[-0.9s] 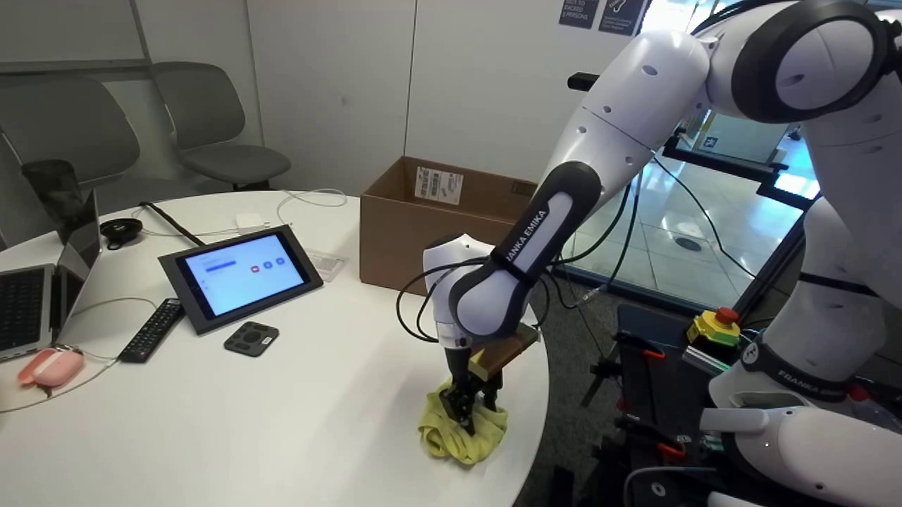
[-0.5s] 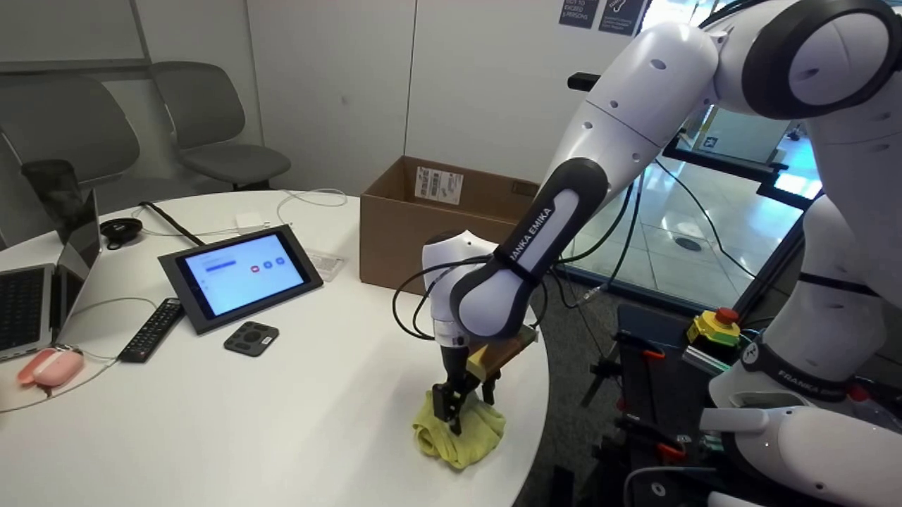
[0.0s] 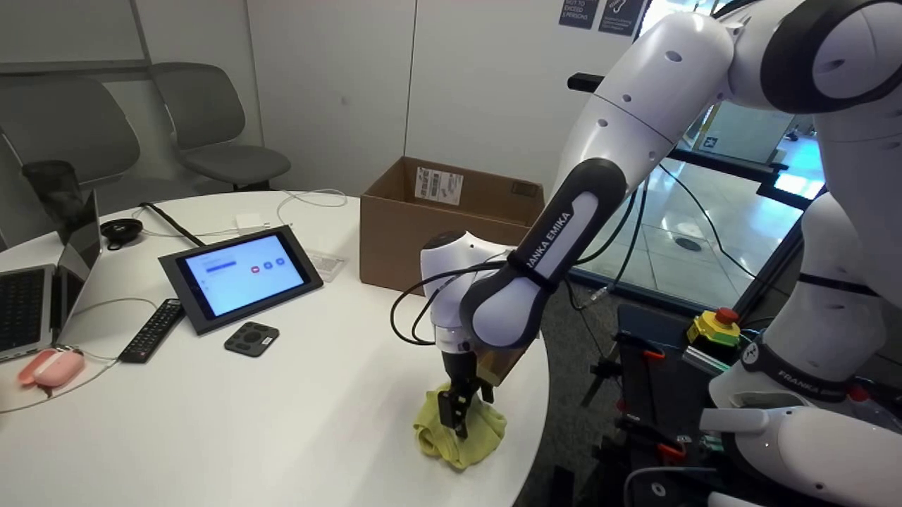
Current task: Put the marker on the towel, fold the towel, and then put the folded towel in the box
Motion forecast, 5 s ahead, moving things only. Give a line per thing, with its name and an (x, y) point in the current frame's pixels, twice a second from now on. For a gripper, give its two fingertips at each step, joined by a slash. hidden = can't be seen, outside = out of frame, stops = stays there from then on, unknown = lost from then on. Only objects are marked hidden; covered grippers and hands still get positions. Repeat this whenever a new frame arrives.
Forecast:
yellow-green towel: (459, 427) (459, 416) (449, 411) (442, 413) (437, 416) (431, 411) (422, 403) (409, 379) (395, 347) (383, 311) (380, 251)
gripper: (487, 401)/(464, 434) (484, 387)/(472, 422) (464, 383)/(455, 417) (453, 380)/(446, 413) (445, 389)/(437, 423) (438, 396)/(427, 426) (429, 403)/(423, 414) (415, 400)/(414, 401) (392, 369)/(391, 370) (386, 320)/(385, 321) (382, 260)/(380, 260)

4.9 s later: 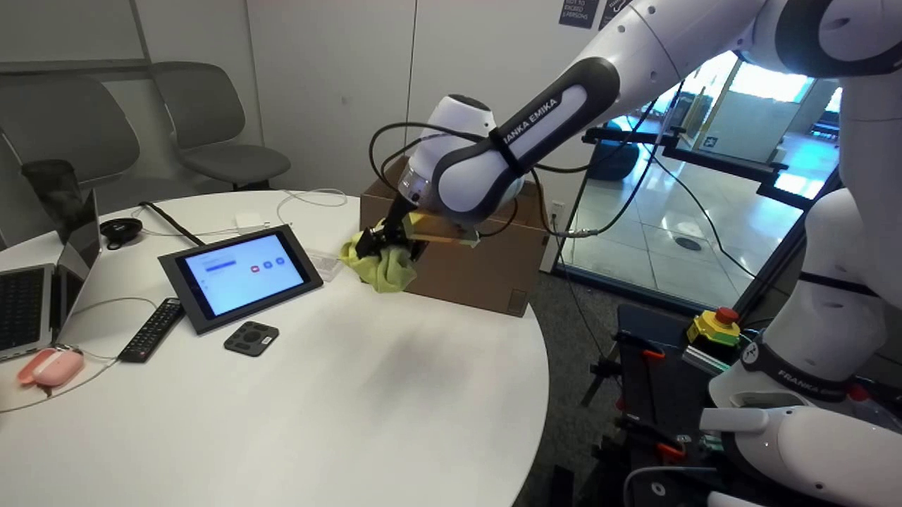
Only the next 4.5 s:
yellow-green towel: (379, 261) (385, 195) (407, 156) (429, 161) (452, 166) (469, 170) hidden hidden hidden hidden
gripper: (382, 268)/(380, 268) (386, 203)/(384, 202) (409, 164)/(407, 163) (440, 157)/(439, 156) (468, 171)/(466, 170) (477, 179)/(476, 178) (479, 186)/(471, 177) (480, 189)/(461, 170) (461, 192)/(436, 173) (427, 196)/(392, 180)

